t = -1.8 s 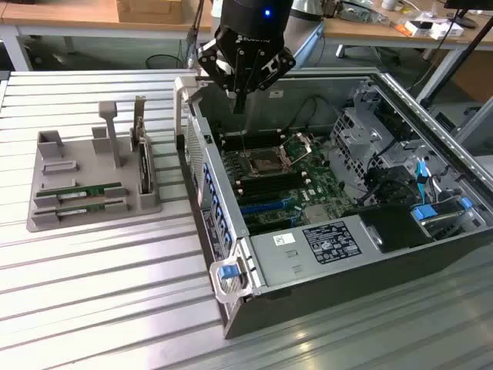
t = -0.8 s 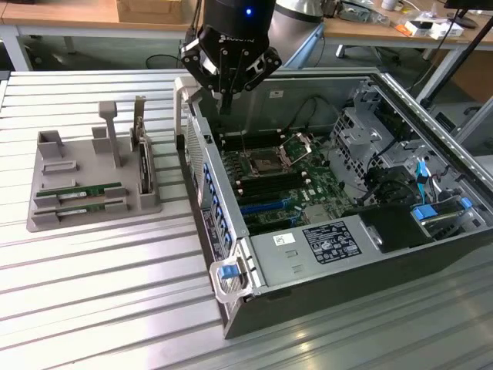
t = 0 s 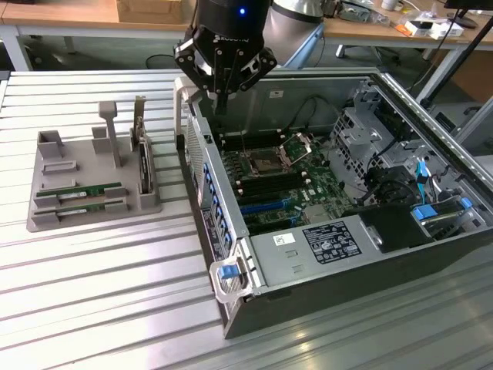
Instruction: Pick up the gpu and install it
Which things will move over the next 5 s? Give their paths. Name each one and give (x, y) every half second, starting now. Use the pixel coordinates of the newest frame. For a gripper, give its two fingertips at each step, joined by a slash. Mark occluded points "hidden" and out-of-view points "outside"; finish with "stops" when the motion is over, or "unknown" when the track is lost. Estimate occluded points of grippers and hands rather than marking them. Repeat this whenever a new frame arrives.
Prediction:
gripper: (221, 111)/(221, 111) (219, 111)/(219, 111) (218, 111)/(218, 111) (218, 111)/(218, 111) (217, 111)/(217, 111) (216, 111)/(216, 111) (214, 111)/(214, 111) (212, 111)/(212, 111) (210, 111)/(209, 111) (206, 111)/(206, 111) (204, 111)/(204, 111)

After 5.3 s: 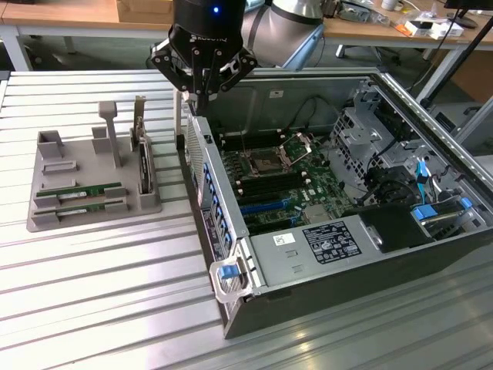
gripper: (203, 112)/(203, 112) (201, 112)/(201, 112) (199, 112)/(199, 112) (197, 112)/(197, 112) (195, 112)/(195, 112) (194, 112)/(194, 112) (192, 112)/(192, 112) (191, 112)/(190, 112) stops

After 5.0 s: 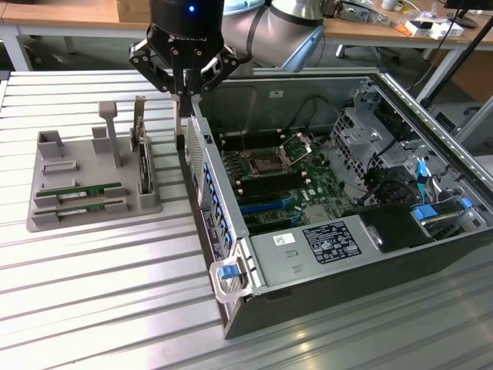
gripper: (187, 113)/(187, 113) (186, 113)/(186, 113) (185, 113)/(184, 113) (183, 113)/(183, 113) (182, 113)/(182, 113) (180, 113)/(180, 113) (178, 113)/(178, 113) (177, 113)/(177, 113) (175, 113)/(175, 113) stops

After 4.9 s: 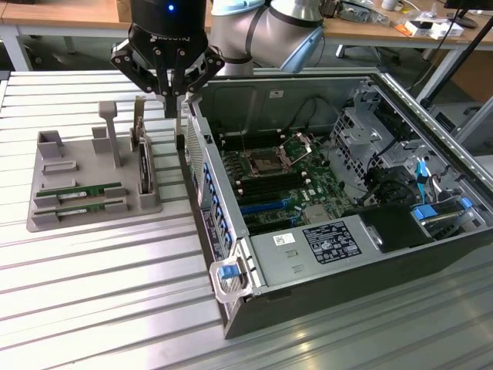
gripper: (173, 113)/(173, 113) (172, 113)/(172, 113) (171, 113)/(171, 113) (169, 114)/(168, 114) (167, 114)/(167, 114) (166, 114)/(166, 114) (165, 114)/(165, 114) (163, 114)/(163, 114) (162, 114)/(162, 114) stops

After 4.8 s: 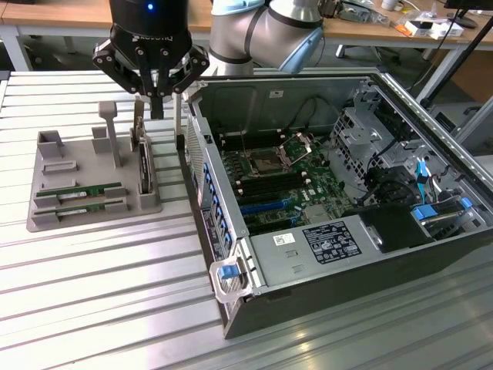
gripper: (160, 114)/(160, 114) (159, 114)/(159, 114) (158, 114)/(158, 114) (156, 114)/(156, 114) (154, 115)/(154, 115) (152, 115)/(152, 115) (150, 115)/(150, 115) (148, 115)/(148, 115) (146, 115)/(146, 115) stops

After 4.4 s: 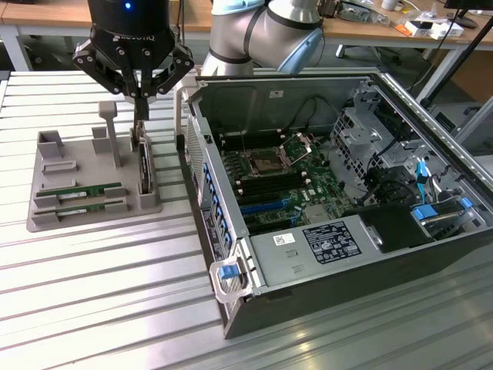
gripper: (145, 115)/(145, 115) (144, 115)/(144, 115) (142, 115)/(142, 115) (137, 116)/(136, 116) (132, 116)/(132, 116) (129, 116)/(129, 116) (127, 116)/(126, 116) (123, 116)/(123, 116) (117, 117)/(117, 117) (113, 117)/(112, 117) (109, 117)/(109, 117)

